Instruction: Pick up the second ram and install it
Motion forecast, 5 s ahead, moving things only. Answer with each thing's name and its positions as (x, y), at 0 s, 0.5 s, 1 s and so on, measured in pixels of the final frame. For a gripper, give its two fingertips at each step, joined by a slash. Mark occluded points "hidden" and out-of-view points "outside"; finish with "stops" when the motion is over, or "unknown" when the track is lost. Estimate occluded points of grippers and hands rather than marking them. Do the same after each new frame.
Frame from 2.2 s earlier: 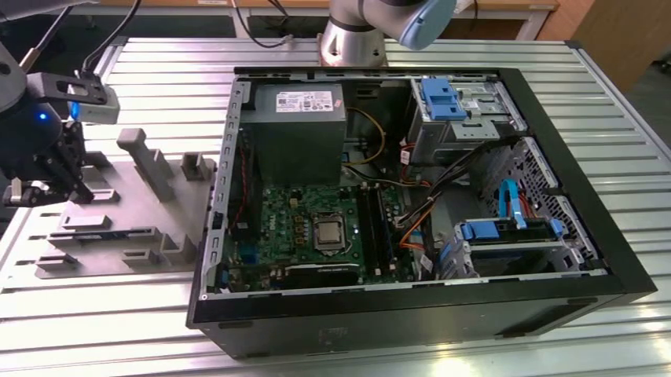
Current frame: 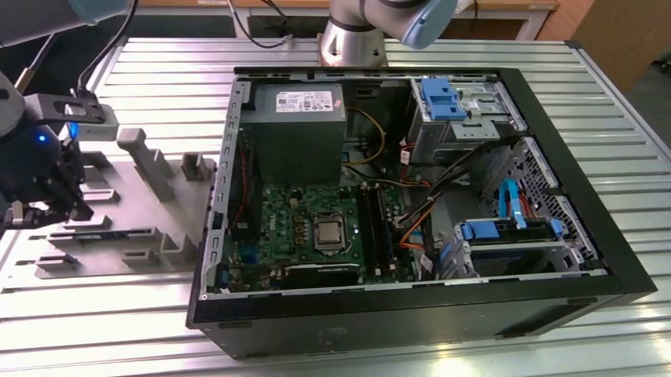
gripper: (85, 218)/(85, 218) (86, 221)/(86, 222) (87, 225)/(87, 225) (88, 227)/(88, 227) (88, 227)/(88, 227) (90, 221)/(86, 234) (92, 219)/(86, 237) (93, 222)/(88, 239) (96, 225)/(91, 242) stops

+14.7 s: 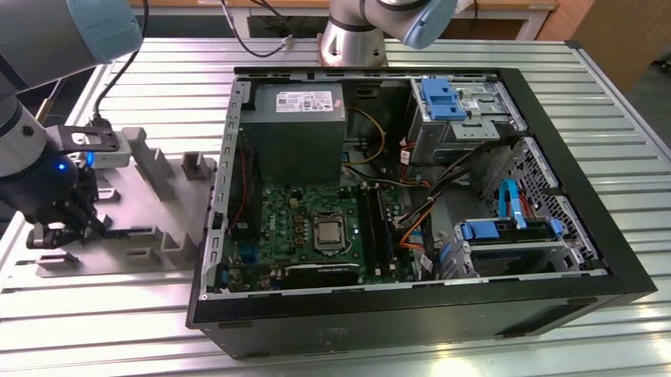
RAM stick: (103, 236) (102, 235) (102, 235) (102, 235) (100, 232) (97, 230) (93, 226) (90, 221) (86, 218) (80, 211) (74, 204)
gripper: (98, 233)/(98, 234) (98, 232)/(97, 233) (97, 232)/(97, 233) (97, 232)/(97, 233) (96, 230)/(95, 231) (93, 227)/(93, 228) (90, 223)/(90, 225) (86, 219)/(86, 221) (81, 215)/(81, 216) (76, 209)/(76, 210) (70, 202)/(69, 203)

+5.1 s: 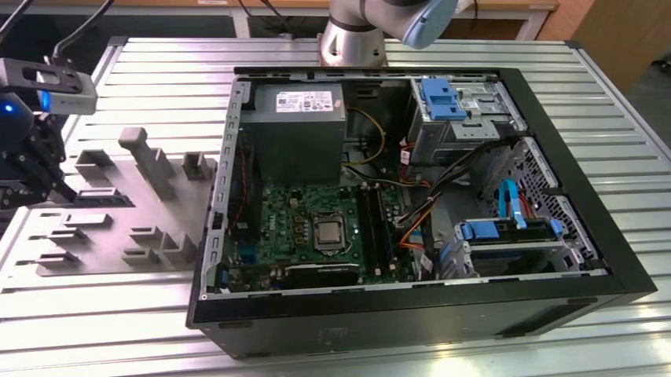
RAM stick: (72, 202) (67, 196) (62, 189) (56, 181) (50, 173) (44, 165) (38, 157) (28, 147) (18, 137) stops
gripper: (69, 201)/(68, 202) (62, 193)/(61, 194) (55, 185)/(54, 187) (48, 178)/(48, 179) (42, 170)/(41, 171) (35, 162)/(34, 163) (27, 153)/(26, 155) (19, 144)/(18, 145) (9, 133)/(8, 135) stops

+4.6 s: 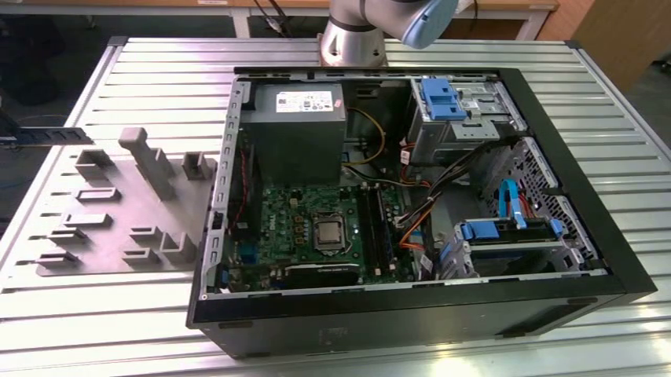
RAM stick: (18, 137) (23, 137) (34, 136) (54, 136) (74, 135) (89, 135) (110, 134) (131, 133) (153, 133) (173, 132) (196, 131)
gripper: (9, 133)/(8, 134) (12, 133)/(11, 134) (25, 133)/(24, 134) (41, 132)/(41, 134) (61, 132)/(60, 133) (83, 132)/(82, 133) (104, 131)/(103, 133) (126, 131)/(125, 132) (148, 131)/(148, 132) (171, 130)/(170, 131) (193, 130)/(192, 131)

